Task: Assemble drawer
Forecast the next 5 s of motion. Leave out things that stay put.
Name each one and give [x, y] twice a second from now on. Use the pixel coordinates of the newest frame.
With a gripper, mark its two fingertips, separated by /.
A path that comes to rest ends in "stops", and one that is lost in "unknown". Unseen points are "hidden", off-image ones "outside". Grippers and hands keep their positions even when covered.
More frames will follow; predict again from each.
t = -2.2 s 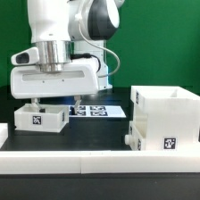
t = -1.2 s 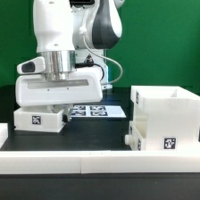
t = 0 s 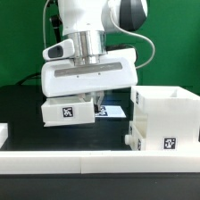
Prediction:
white drawer with knob: [69, 111] [69, 115] [71, 116] [78, 116] [91, 117] [97, 120] [107, 119] [111, 119] [116, 119] [124, 119] [132, 118]
gripper: [92, 113]/[93, 113] [89, 115]/[91, 114] [87, 116]/[88, 116] [89, 116]/[90, 116] [94, 116]/[94, 115] [99, 117]/[99, 116] [102, 117]/[102, 117] [106, 117]/[106, 116] [109, 117]/[109, 116] [115, 117]/[115, 116] [122, 117]/[122, 116]

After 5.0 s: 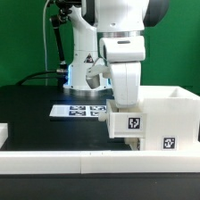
white drawer with knob: [132, 118] [132, 118] [132, 118] [132, 118] [132, 118] [137, 118] [143, 117] [144, 117] [147, 118] [152, 119] [155, 119]
gripper: [122, 117]/[122, 116] [122, 116]/[121, 111] [120, 104]/[117, 96] [107, 105]/[105, 96] [103, 110]/[101, 100] [104, 120]/[101, 108] [115, 124]/[112, 111] [115, 121]/[113, 109] [114, 122]/[109, 110] [125, 121]/[119, 109] [122, 123]/[117, 110]

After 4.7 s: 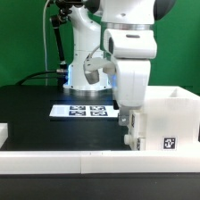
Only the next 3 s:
white drawer with knob: [154, 119] [155, 119] [158, 117] [160, 116] [162, 115] [160, 117] [158, 119]
white drawer cabinet: [166, 120] [166, 120] [167, 119] [169, 117] [169, 117] [167, 119] [164, 120]
gripper: [121, 123]/[116, 110] [127, 123]/[121, 110] [124, 122]/[118, 109] [125, 121]/[118, 108] [131, 115]/[126, 102] [134, 114]/[128, 102] [95, 114]/[92, 101]

